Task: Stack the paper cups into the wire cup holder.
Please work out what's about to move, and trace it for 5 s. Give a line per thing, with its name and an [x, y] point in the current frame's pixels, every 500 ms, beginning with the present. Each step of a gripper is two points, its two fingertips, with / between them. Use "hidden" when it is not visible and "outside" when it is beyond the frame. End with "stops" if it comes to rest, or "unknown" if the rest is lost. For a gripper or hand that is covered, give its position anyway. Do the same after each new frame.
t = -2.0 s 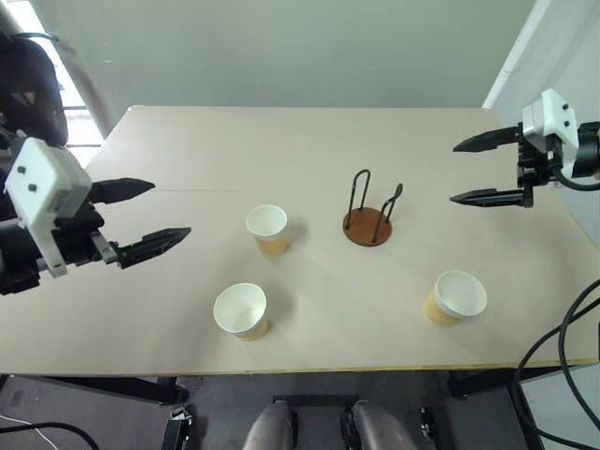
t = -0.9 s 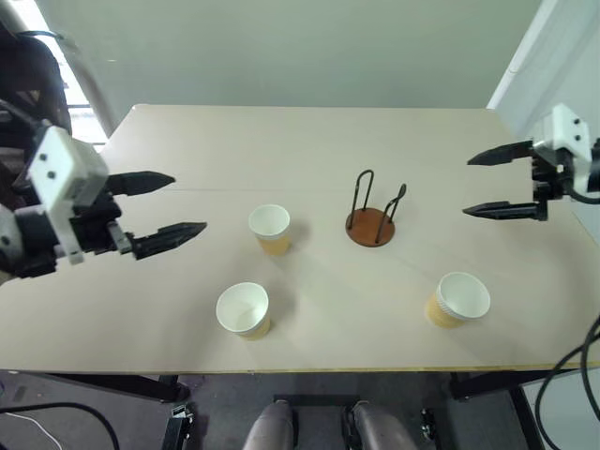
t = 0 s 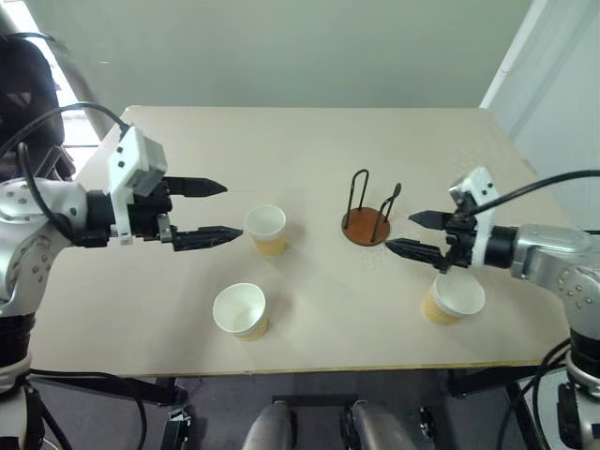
wire cup holder with wooden base: [369, 216] [369, 216] [369, 216] [361, 214] [360, 218] [337, 302] [332, 307] stops
left gripper: [228, 189]/[244, 232] [215, 197]/[233, 238] [201, 200]/[223, 243] [198, 199]/[221, 241] [198, 199]/[221, 241] [202, 196]/[223, 240] [204, 197]/[224, 240] [205, 195]/[225, 238] [229, 177]/[242, 226] [260, 237]/[255, 295] [251, 234]/[249, 294]
right gripper: [408, 217]/[384, 243] [395, 222]/[367, 242] [382, 208]/[352, 220] [368, 203]/[360, 209] [369, 208]/[362, 216] [353, 292]/[351, 297] [350, 297]/[349, 314] [344, 299]/[345, 328] [370, 274]/[382, 331] [482, 279]/[484, 330] [465, 285]/[471, 338]

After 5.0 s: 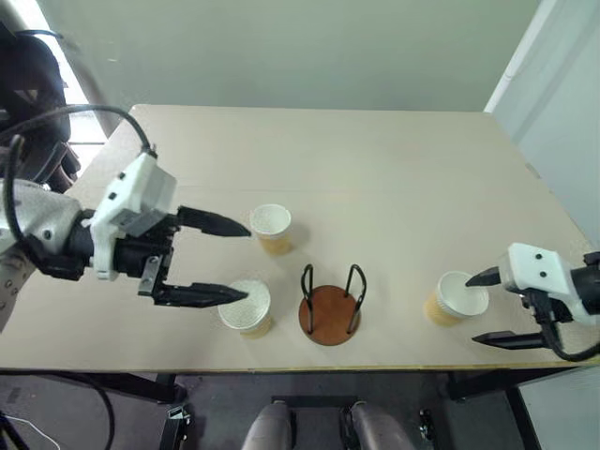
yellow and white paper cup: [456, 298] [456, 298] [455, 297] [451, 290] [391, 167] [348, 251] [338, 271] [329, 291] [325, 297] stops
left gripper: [251, 234]/[249, 294] [242, 229]/[244, 289] [233, 223]/[237, 284] [228, 226]/[233, 286] [227, 229]/[232, 288] [223, 235]/[230, 294] [221, 239]/[228, 299] [219, 242]/[226, 303] [218, 268]/[214, 328] [221, 303]/[201, 362] [230, 313]/[213, 356]
right gripper: [465, 285]/[471, 338] [454, 292]/[461, 343] [448, 300]/[453, 333] [452, 297]/[448, 308] [417, 172]/[401, 193] [371, 254]/[364, 274] [356, 258]/[361, 284] [341, 263]/[358, 295] [388, 238]/[408, 286] [479, 206]/[487, 262] [471, 211]/[474, 276]

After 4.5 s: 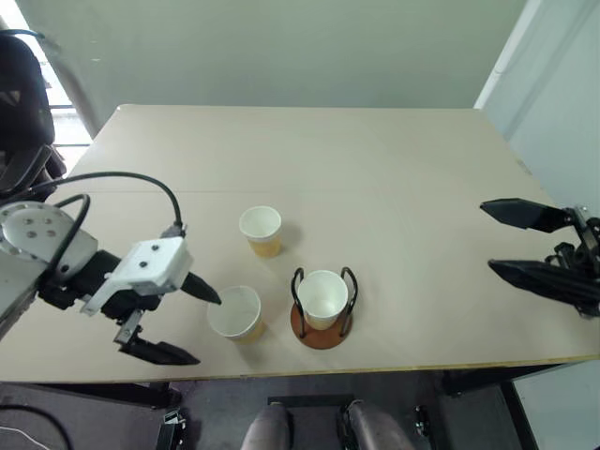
wire cup holder with wooden base: [326, 310] [326, 310] [326, 310] [330, 312] [335, 314] [341, 314] stops
yellow and white paper cup: [325, 297] [326, 299] [326, 300] [330, 300] [335, 301] [343, 301] stops
yellow and white paper cup: [236, 314] [234, 314] [232, 314] [270, 276] [314, 230] [351, 220] [353, 277] [348, 271] [346, 275] [347, 285] [345, 291]
yellow and white paper cup: [262, 231] [264, 230] [266, 230] [270, 230] [275, 230] [281, 230] stops
left gripper: [221, 303]/[201, 362] [230, 313]/[213, 356] [238, 323]/[225, 351] [268, 287]/[265, 304] [306, 235]/[308, 254] [340, 220]/[343, 241] [343, 277]/[341, 295] [337, 272]/[336, 288] [337, 274]/[332, 292] [328, 253]/[314, 275] [307, 220]/[293, 255]
right gripper: [479, 206]/[487, 262] [471, 211]/[474, 276] [463, 217]/[461, 290] [473, 204]/[469, 278] [491, 197]/[485, 270] [510, 194]/[499, 267] [519, 205]/[504, 281] [521, 206]/[504, 282] [517, 207]/[498, 282] [508, 206]/[491, 280] [496, 205]/[483, 277]

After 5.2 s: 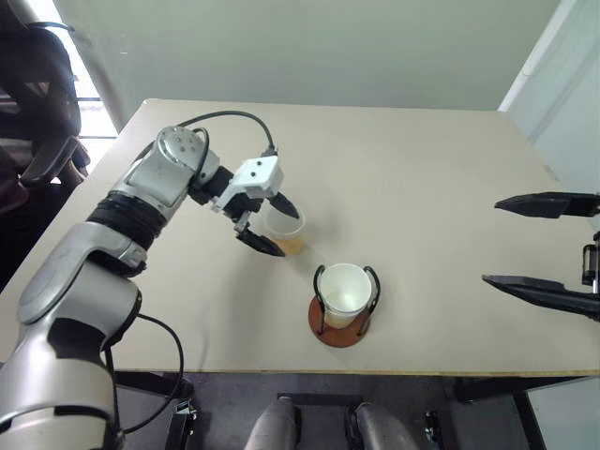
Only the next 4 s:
yellow and white paper cup: [286, 230] [286, 230] [293, 215] [327, 194] [371, 237] [354, 261] [350, 275] [338, 287] [334, 284]
left gripper: [299, 218]/[286, 256] [292, 227]/[286, 252] [293, 217]/[293, 233] [320, 193]/[324, 210] [360, 233]/[361, 256] [345, 261]/[343, 278] [354, 260]/[332, 287] [281, 177]/[272, 219] [177, 161]/[204, 195]
right gripper: [494, 205]/[482, 277] [496, 206]/[483, 277] [501, 209]/[488, 280] [513, 217]/[500, 285] [530, 222]/[513, 286] [533, 221]/[513, 286] [532, 219]/[511, 284] [509, 207]/[497, 271] [475, 186]/[472, 243]

